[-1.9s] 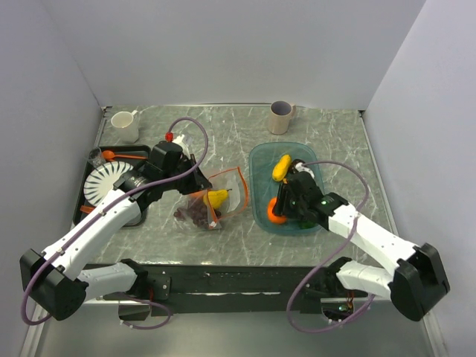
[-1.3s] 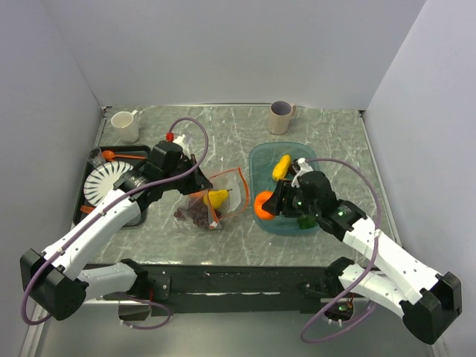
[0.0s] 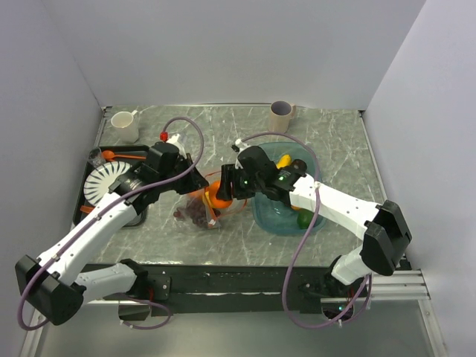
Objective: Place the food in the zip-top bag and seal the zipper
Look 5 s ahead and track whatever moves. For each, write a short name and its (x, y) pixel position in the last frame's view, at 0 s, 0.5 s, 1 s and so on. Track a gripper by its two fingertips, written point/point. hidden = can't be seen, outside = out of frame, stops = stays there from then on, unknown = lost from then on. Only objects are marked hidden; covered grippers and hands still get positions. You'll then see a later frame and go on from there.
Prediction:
green avocado: (307, 219) (307, 219) (307, 219) (308, 219) (310, 219) (305, 216) (304, 214) (302, 215) (298, 218) (292, 218) (286, 216)
robot's right gripper: (217, 196)/(231, 194) (222, 187)/(245, 184) (282, 181)/(307, 190) (293, 203)/(317, 212) (297, 212)/(321, 223) (289, 212)/(313, 219) (292, 207)/(317, 214) (293, 207)/(314, 213) (290, 212)/(307, 217) (283, 211)/(299, 215) (278, 211)/(294, 215)

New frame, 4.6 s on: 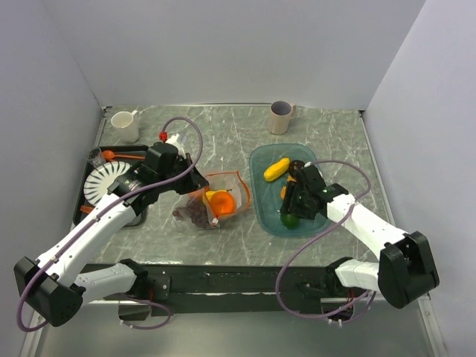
green avocado: (290, 217) (284, 216) (268, 206) (244, 197) (228, 196) (220, 200) (216, 201) (207, 206) (197, 208) (194, 206) (194, 205)
robot's right gripper: (282, 211)/(298, 215) (276, 210)/(292, 214) (262, 201)/(275, 204) (230, 196)/(242, 195) (216, 194)/(231, 194) (208, 199)/(224, 197) (222, 183)/(243, 182) (221, 208)/(221, 208) (211, 202)/(211, 202) (209, 214)/(209, 214) (240, 179)/(257, 181)

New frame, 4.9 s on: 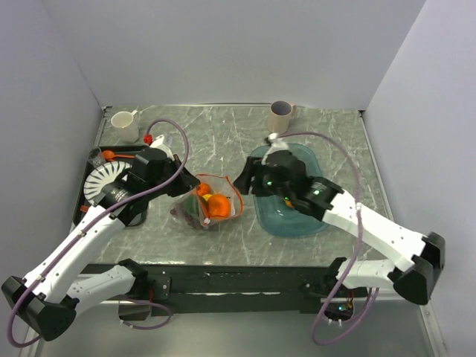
knobbly orange ginger root: (292, 191) (292, 191) (292, 191) (292, 191) (291, 187) (291, 184) (288, 181) (254, 188) (233, 199) (218, 199) (213, 199)
robot's right gripper: (235, 182)/(251, 183) (283, 191)/(301, 202) (282, 188)/(296, 203) (281, 192)/(295, 206) (284, 194)/(292, 202) (288, 196)/(288, 196) (283, 195)/(283, 195) (255, 208)/(256, 207) (241, 217)/(242, 216) (228, 215)/(230, 214) (218, 213)/(221, 212)

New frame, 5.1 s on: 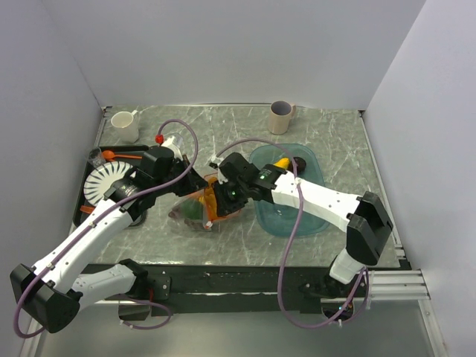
clear zip-top bag with orange zipper: (205, 204) (207, 204) (205, 204) (210, 194) (214, 185) (195, 194) (199, 197) (201, 198) stops
orange: (213, 207) (216, 208) (216, 208) (218, 193) (218, 179) (199, 194) (202, 198) (204, 199) stops
green avocado: (193, 209) (194, 209) (194, 209) (202, 204) (208, 199) (185, 209) (186, 210) stops
knobbly orange ginger root: (212, 199) (217, 200) (218, 200) (213, 191) (208, 181) (197, 189) (201, 191) (204, 192) stops
yellow pear: hidden hidden hidden hidden (234, 189) (208, 190) (210, 194) (212, 196) stops
bunch of purple grapes: (187, 217) (187, 217) (187, 217) (206, 212) (223, 208) (187, 215) stops
small red-orange fruit: (199, 192) (199, 193) (199, 193) hidden hidden (183, 190) (186, 191) (188, 191) stops
robot's left gripper: (207, 183)/(207, 183) (207, 183)/(207, 183) (206, 183)/(206, 183) (205, 183)/(205, 183) (184, 172)/(184, 172) (183, 180)/(183, 180) (190, 181)/(190, 181) (193, 181)/(193, 181) stops
robot's right gripper: (218, 215)/(222, 213) (225, 203)/(240, 199) (237, 215)/(251, 214) (238, 213)/(238, 213) (221, 175)/(221, 175) (211, 192)/(211, 192) (223, 197)/(229, 196) (251, 172)/(276, 176) (271, 170)/(293, 180) (263, 160)/(283, 169) (266, 171)/(281, 177)

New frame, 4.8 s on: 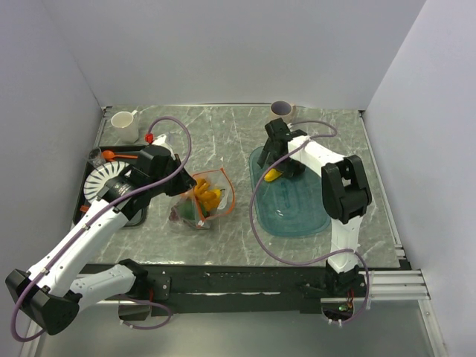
long yellow squash: (277, 170) (277, 180) (275, 185) (251, 195) (228, 198) (217, 198) (211, 197) (215, 199) (218, 201) (221, 202) (224, 204)
robot's right gripper: (264, 168)/(283, 176) (266, 178)/(277, 183) (271, 194)/(283, 198) (247, 203)/(254, 202) (229, 216)/(237, 213) (217, 217)/(225, 213) (209, 204)/(219, 199) (214, 200)/(235, 191) (237, 185)/(261, 179) (272, 164)/(296, 170) (287, 162)/(309, 172)

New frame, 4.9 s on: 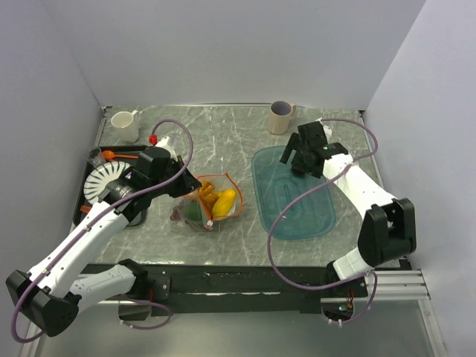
dark round plum: (298, 167) (298, 167) (297, 167) (296, 166) (289, 176) (282, 188) (285, 176) (286, 165) (279, 167) (283, 170) (286, 172)
teal plastic tray: (293, 193) (293, 193) (293, 193) (293, 193) (293, 202) (292, 212) (290, 205) (288, 197) stops
robot's right gripper: (286, 162)/(308, 172) (291, 155)/(312, 166) (292, 160)/(306, 167) (291, 165)/(303, 171) (286, 176)/(297, 181) (278, 190)/(290, 194) (272, 180)/(283, 184) (286, 164)/(297, 171) (289, 161)/(297, 166) (279, 159)/(295, 167) (277, 165)/(294, 172)

